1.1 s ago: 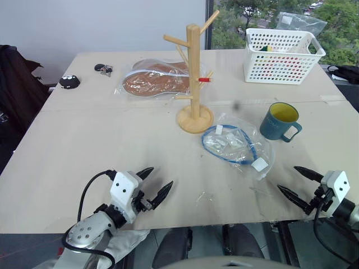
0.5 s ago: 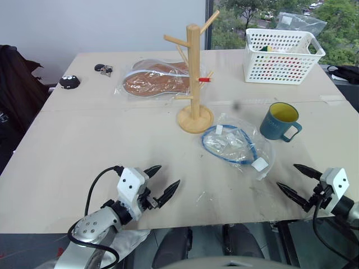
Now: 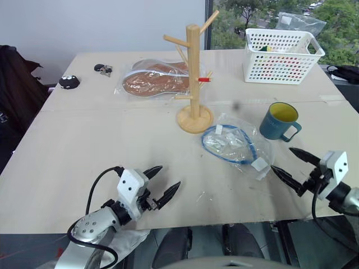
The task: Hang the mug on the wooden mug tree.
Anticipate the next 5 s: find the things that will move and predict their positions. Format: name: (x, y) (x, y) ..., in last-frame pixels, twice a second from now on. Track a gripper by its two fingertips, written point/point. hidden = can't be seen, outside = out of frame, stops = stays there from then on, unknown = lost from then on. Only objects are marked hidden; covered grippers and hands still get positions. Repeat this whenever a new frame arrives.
clear plastic bag with blue cable: (238, 145) (235, 149) (231, 153) (228, 159) (265, 152) (302, 146) (332, 141) stops
teal mug with yellow interior: (280, 122) (280, 122) (280, 122) (280, 122) (280, 122) (280, 122) (280, 122) (280, 122) (279, 123) (269, 124) (232, 108)
left gripper: (163, 166)/(181, 182) (167, 160)/(183, 178) (171, 154)/(185, 175) (178, 145)/(190, 168) (195, 138)/(208, 162) (213, 132)/(225, 157) (224, 128)/(236, 153) (214, 132)/(227, 156) (213, 129)/(227, 153) (202, 123)/(217, 145) (161, 106)/(182, 121)
right gripper: (289, 148)/(270, 165) (269, 144)/(257, 157) (253, 151)/(247, 158) (242, 154)/(241, 155) (282, 151)/(281, 153) (323, 148)/(321, 150) (346, 146)/(341, 147) (309, 141)/(291, 142) (301, 131)/(288, 131) (287, 122)/(283, 124) (246, 92)/(245, 96)

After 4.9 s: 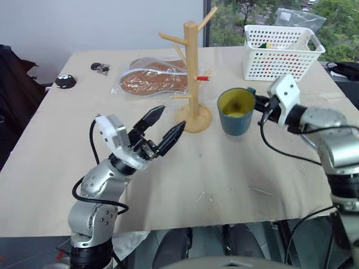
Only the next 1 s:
teal mug with yellow interior: (237, 110) (213, 101) (200, 100)
left gripper: (165, 106)/(185, 121) (148, 105)/(169, 119) (150, 105)/(172, 119)
right gripper: (251, 95)/(250, 99) (224, 81)/(223, 85) (208, 71)/(204, 84)

